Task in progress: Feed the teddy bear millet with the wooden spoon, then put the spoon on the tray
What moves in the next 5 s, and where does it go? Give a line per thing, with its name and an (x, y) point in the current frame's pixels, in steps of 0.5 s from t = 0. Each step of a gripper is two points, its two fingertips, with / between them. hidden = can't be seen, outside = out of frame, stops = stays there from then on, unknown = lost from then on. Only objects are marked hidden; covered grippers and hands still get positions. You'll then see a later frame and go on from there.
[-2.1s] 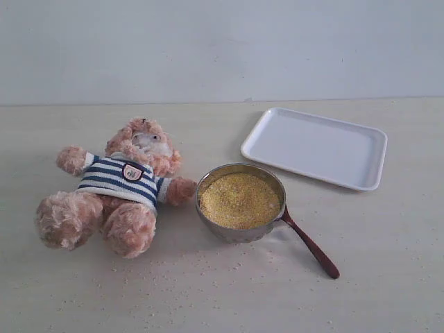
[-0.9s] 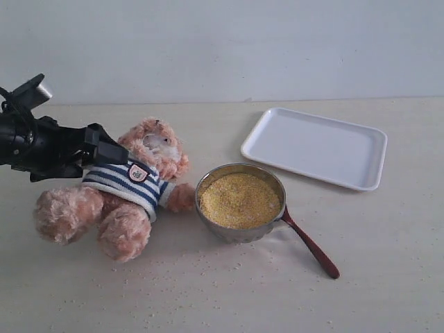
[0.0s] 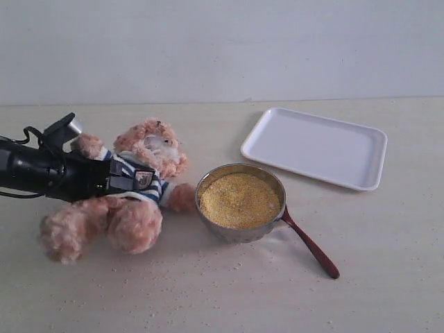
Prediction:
teddy bear in striped sweater: (118, 187) (74, 221) (80, 265) (77, 265) (76, 267) (75, 269) stops
robot's left gripper: (125, 194)/(145, 188) (85, 239)/(100, 232) (83, 270)/(99, 263) (80, 269)/(96, 263) (75, 282)/(93, 276) (77, 287)/(94, 280) stops
robot's right gripper: outside outside outside outside outside outside outside outside outside (411, 240)/(443, 220) (308, 271)/(340, 240)

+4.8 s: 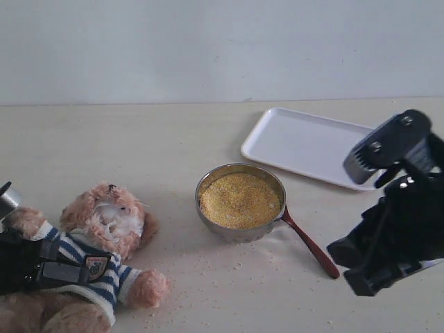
teddy bear in striped sweater: (74, 271) (74, 271) (74, 271) (74, 271) (74, 271) (74, 271) (74, 271) (74, 271) (74, 271) (74, 271) (71, 245)
dark wooden spoon: (305, 240) (305, 240) (305, 240) (305, 240) (299, 241) (302, 219) (312, 182) (302, 167) (283, 168) stops
metal bowl of millet: (240, 203) (240, 203) (240, 203) (240, 203) (233, 207) (229, 210) stops
robot's right gripper: (331, 259)/(365, 225) (289, 251)/(320, 228) (299, 273)/(328, 248) (300, 283)/(327, 259) (308, 273)/(316, 265) (330, 265)/(338, 256) (384, 212)/(391, 200) (341, 203)/(348, 188) (333, 211)/(341, 197) (333, 215)/(341, 201) (331, 211)/(339, 197)

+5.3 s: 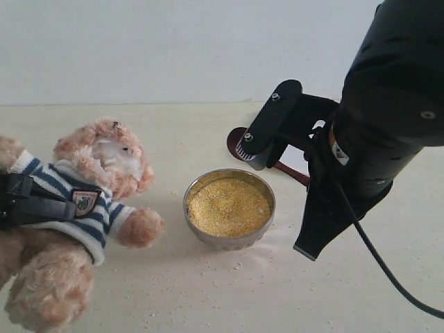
teddy bear in striped sweater: (68, 219) (67, 229) (67, 238) stops
dark wooden spoon: (281, 166) (281, 166) (281, 166) (275, 169) (270, 167) (268, 174) (263, 186) (259, 196) (263, 204) (265, 211) (255, 209)
robot's left gripper: (67, 218)/(84, 213) (60, 236)/(78, 232) (65, 241)/(82, 237) stops
robot's right gripper: (331, 210)/(339, 196) (330, 210)/(338, 196) (331, 211)/(339, 197) (331, 211)/(339, 197) (330, 211)/(335, 196) (301, 191)/(302, 177) (308, 185)/(306, 172) (310, 202)/(308, 189) (309, 221)/(308, 207) (307, 234)/(307, 220) (306, 233)/(307, 219)

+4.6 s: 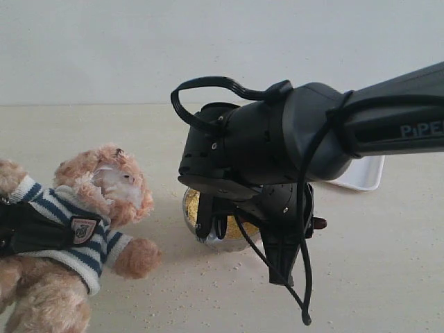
dark wooden spoon: (264, 212) (253, 209) (244, 212) (248, 216) (244, 218) (207, 210) (170, 202) (141, 195) (144, 191) hidden hidden
robot's right gripper: (307, 234)/(307, 220) (296, 229)/(298, 215) (281, 239)/(285, 226) (276, 249)/(284, 239) (286, 257)/(295, 249) (280, 253)/(290, 244) (216, 237)/(226, 225) (174, 232)/(183, 219) (189, 214)/(194, 200) (181, 203)/(184, 187) (198, 209)/(198, 194)

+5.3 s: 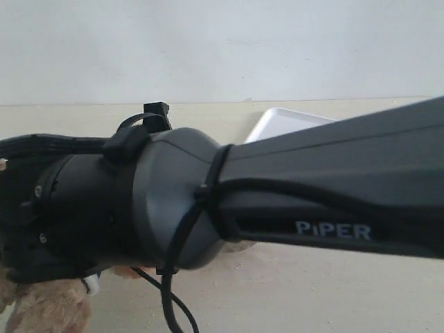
dark wooden spoon: hidden hidden hidden (135, 137) hidden hidden hidden hidden hidden (257, 212) (264, 217)
robot's right gripper: (191, 191)/(189, 176) (177, 179)/(173, 164) (188, 170)/(184, 155) (203, 139)/(201, 123) (214, 157)/(213, 142) (299, 190)/(301, 175) (321, 186)/(318, 172) (310, 201)/(305, 187) (297, 210)/(295, 196) (293, 237)/(293, 222) (306, 240)/(308, 226)

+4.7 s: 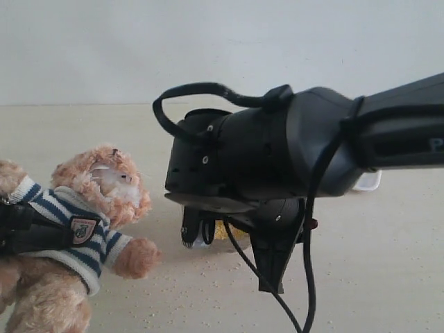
dark wooden spoon: (257, 212) (268, 220) (243, 211) (207, 210) (181, 207) (158, 203) (141, 200) (143, 203) (144, 205) hidden hidden
robot's right gripper: (297, 234)/(298, 219) (311, 246)/(314, 231) (275, 236)/(282, 223) (220, 258)/(232, 250) (208, 250)/(221, 245) (215, 260)/(227, 251) (160, 238)/(173, 228) (174, 222)/(185, 212) (183, 231)/(191, 218) (184, 198)/(188, 183) (197, 210)/(198, 195)

